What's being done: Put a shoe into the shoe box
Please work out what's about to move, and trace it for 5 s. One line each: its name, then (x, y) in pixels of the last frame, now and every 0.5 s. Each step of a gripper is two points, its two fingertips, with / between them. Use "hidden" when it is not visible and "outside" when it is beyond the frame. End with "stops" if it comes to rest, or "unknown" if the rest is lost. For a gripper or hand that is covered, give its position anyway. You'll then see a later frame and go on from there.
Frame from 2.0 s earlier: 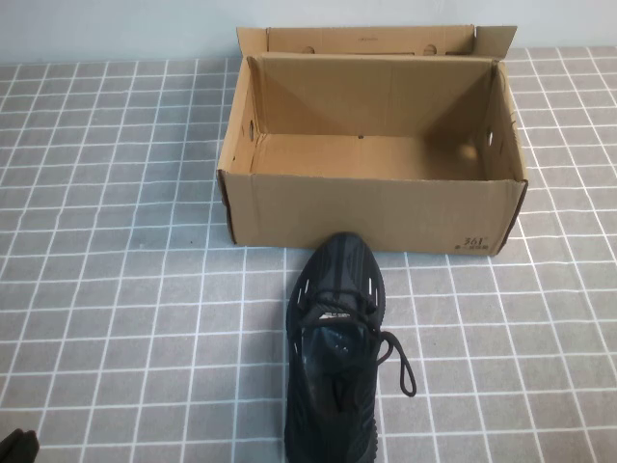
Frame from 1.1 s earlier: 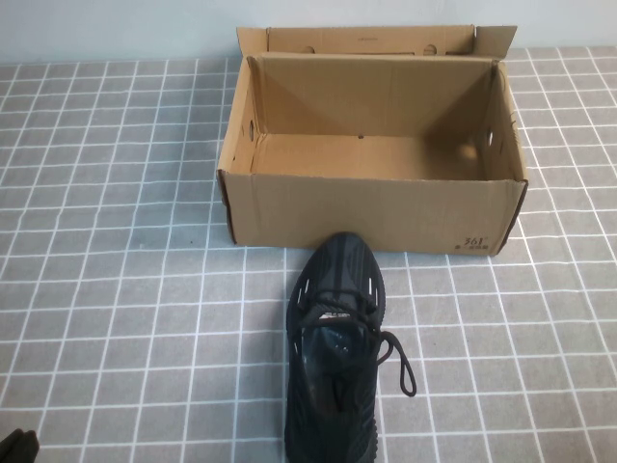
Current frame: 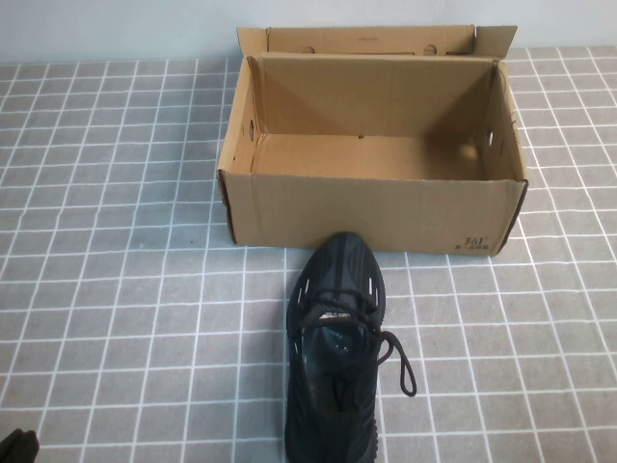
black sneaker: (335, 351) (335, 351) (335, 351) (335, 351) (335, 351) (332, 353) (352, 338) (360, 289) (372, 257) (386, 202) (360, 166)
robot's left gripper: (27, 441)/(27, 441) (27, 441)/(27, 441) (27, 441)/(27, 441) (27, 441)/(27, 441) (27, 441)/(27, 441) (27, 441)/(27, 441) (27, 441)/(27, 441) (27, 441)/(27, 441) (12, 407)/(12, 407) outside (89, 239)/(89, 239)
robot's right gripper: outside outside (495, 288)/(495, 288) (324, 331)/(338, 293) (343, 328)/(351, 291) (326, 326)/(334, 296) (340, 296)/(340, 295) (354, 154)/(354, 153) (361, 152)/(361, 150) (403, 109)/(404, 108) (372, 81)/(373, 80)

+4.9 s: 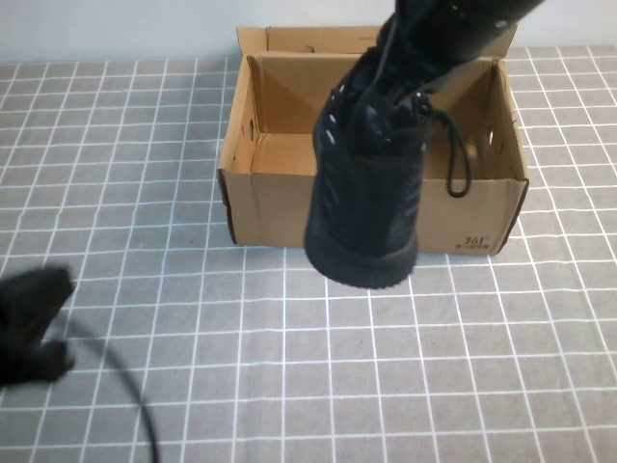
black sneaker: (368, 172) (325, 145) (337, 130) (338, 129) (336, 123) (340, 115) (334, 121) (334, 126) (335, 129) (369, 94) (370, 98)
robot's left gripper: (60, 285)/(60, 285) (235, 153)/(235, 153) (308, 135)/(349, 171) (300, 131)/(357, 181) (284, 117)/(342, 160) (302, 134)/(308, 140) (297, 138)/(300, 141) (283, 94)/(285, 96) (283, 122)/(285, 124) (321, 80)/(321, 82) (327, 80)/(327, 82)
robot's right gripper: (382, 87)/(383, 86) (340, 63)/(340, 62) (354, 54)/(354, 54) (336, 59)/(337, 59) (332, 60)/(333, 60) (330, 61)/(331, 61) (313, 62)/(336, 51) outside outside outside outside

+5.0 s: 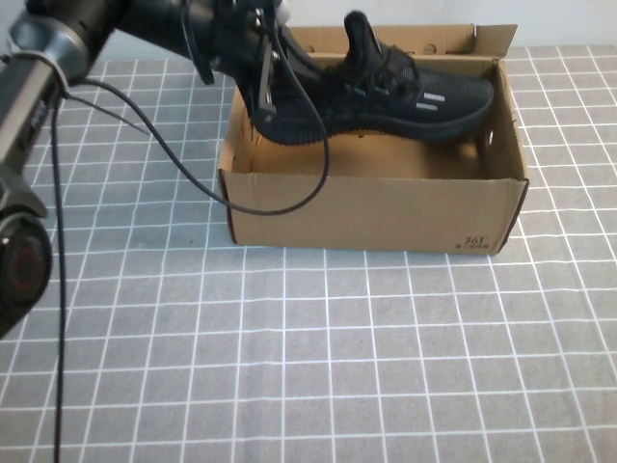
black sneaker: (370, 98) (374, 129) (371, 131) (369, 133) stops
cardboard shoe box: (373, 145) (373, 145) (383, 140) (392, 137) stops
robot's left gripper: (327, 80)/(327, 82) (336, 114)/(336, 116) (333, 110)/(333, 112) (333, 82)/(340, 112) (319, 45)/(333, 66) outside outside outside outside (43, 395)/(43, 395) (59, 411)/(59, 411)
robot's right gripper: outside outside outside (601, 57)/(601, 57) (593, 61)/(593, 61) outside outside outside outside outside outside

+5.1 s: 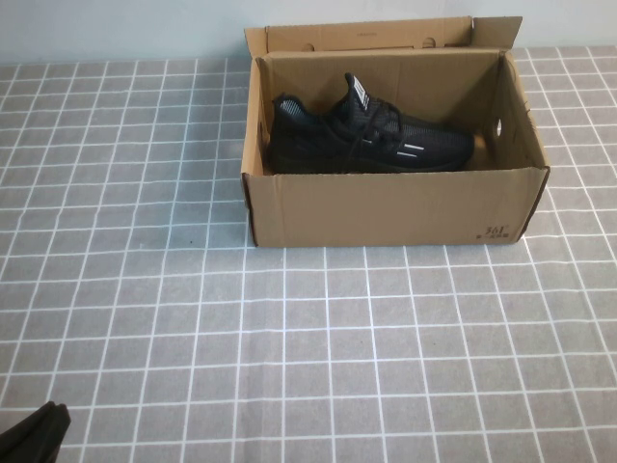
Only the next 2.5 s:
robot's left gripper: (60, 412)/(60, 412) (61, 413)/(61, 413) (61, 413)/(61, 413) (61, 413)/(61, 413) (57, 411)/(57, 411) outside

